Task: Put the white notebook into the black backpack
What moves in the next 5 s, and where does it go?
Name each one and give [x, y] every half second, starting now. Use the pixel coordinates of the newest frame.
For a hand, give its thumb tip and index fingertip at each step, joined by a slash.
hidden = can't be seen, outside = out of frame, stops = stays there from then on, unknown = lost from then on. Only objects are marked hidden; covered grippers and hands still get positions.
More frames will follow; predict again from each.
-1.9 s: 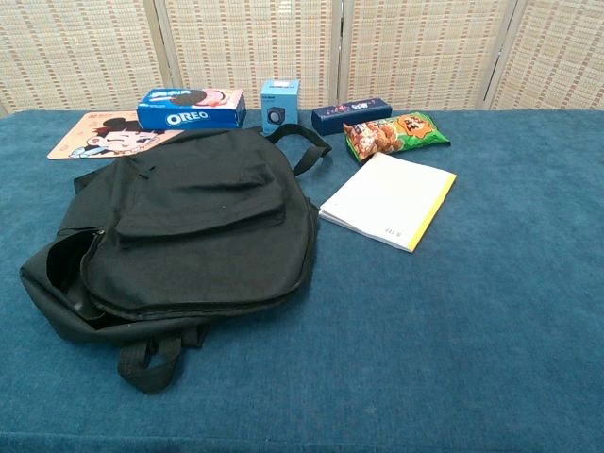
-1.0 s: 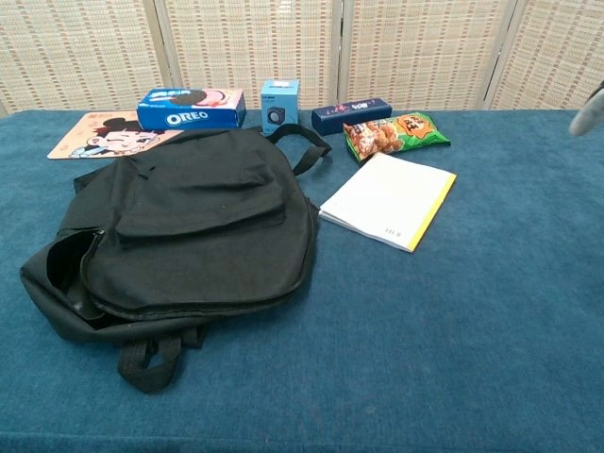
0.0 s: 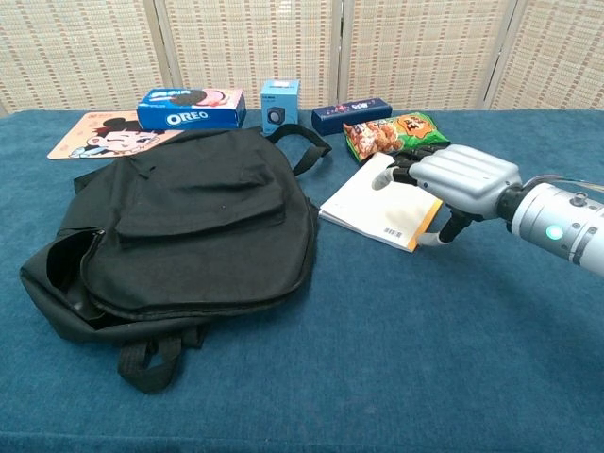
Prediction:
white notebook with yellow spine: [389, 200] [387, 200] [386, 200] [382, 196] [370, 178] [365, 168] [364, 167] [365, 161] [384, 126] [429, 76] [469, 64]
left robot hand: outside outside outside outside outside outside outside outside outside [23, 214]/[95, 142] [86, 263]/[156, 202]
right robot hand: [419, 240]/[375, 186] [417, 246]/[375, 195] [415, 250]/[373, 199] [406, 246]/[365, 197] [386, 212]/[358, 187] [375, 190]/[353, 173] [373, 183]/[362, 170] [379, 165]/[375, 153] [414, 97]/[409, 80] [478, 16]/[473, 8] [534, 0]/[524, 0]

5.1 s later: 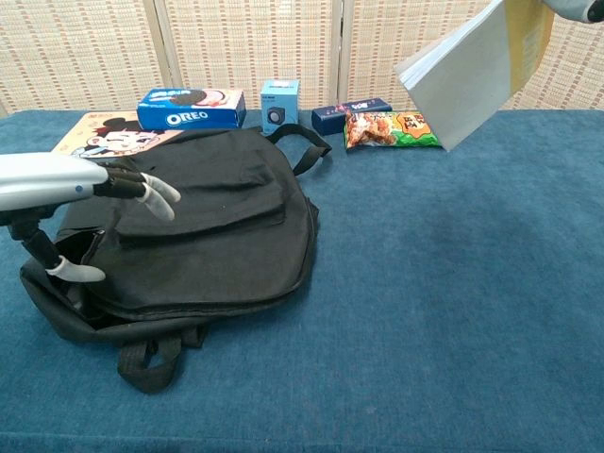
white notebook with yellow spine: [476, 63] [485, 67] [498, 68] [493, 50] [420, 46] [269, 112] [142, 193] [192, 268] [194, 240] [173, 244] [175, 239]
black backpack: [177, 240] [177, 240] [177, 240] [177, 239] [175, 221] [172, 209] [172, 208] [170, 204] [171, 193] [169, 192] [166, 191]
left robot hand: [102, 276]/[171, 217] [113, 306]/[181, 246] [142, 281]/[186, 236] [149, 227]/[163, 209] [136, 142]/[138, 122] [129, 120]/[131, 103] [129, 117]/[131, 97] [114, 116]/[116, 97] [106, 115]/[109, 95] [103, 117]/[105, 99] [95, 119]/[98, 103]
right robot hand: [545, 0]/[533, 0] [551, 0]/[543, 0] [564, 0]/[554, 0] [566, 0]/[553, 0] [496, 0]/[477, 0] [335, 34]/[318, 27] [177, 120]/[165, 94] [230, 226]/[218, 210] [228, 216]/[217, 202] [194, 225]/[184, 213] [200, 223]/[190, 211]

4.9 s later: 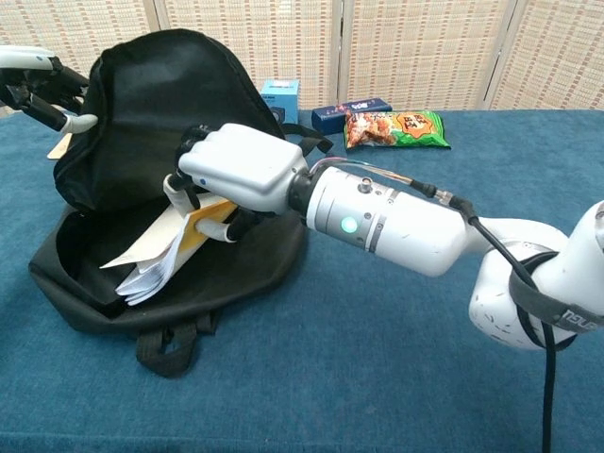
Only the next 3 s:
white notebook with yellow spine: [174, 241] [179, 231] [192, 224] [194, 220] hidden hidden hidden
black backpack: [166, 191] [165, 192] [165, 192] [166, 195] [177, 224] [179, 229] [179, 229]
left robot hand: [94, 119]/[98, 103] [95, 120]/[98, 103] [92, 121]/[95, 104] [84, 119]/[92, 101] [72, 135]/[96, 124] outside outside
right robot hand: [198, 225]/[188, 212] [210, 218]/[200, 208] [250, 242]/[180, 175] [310, 232]/[227, 145] [461, 191]/[379, 78] [565, 105]/[535, 13] outside

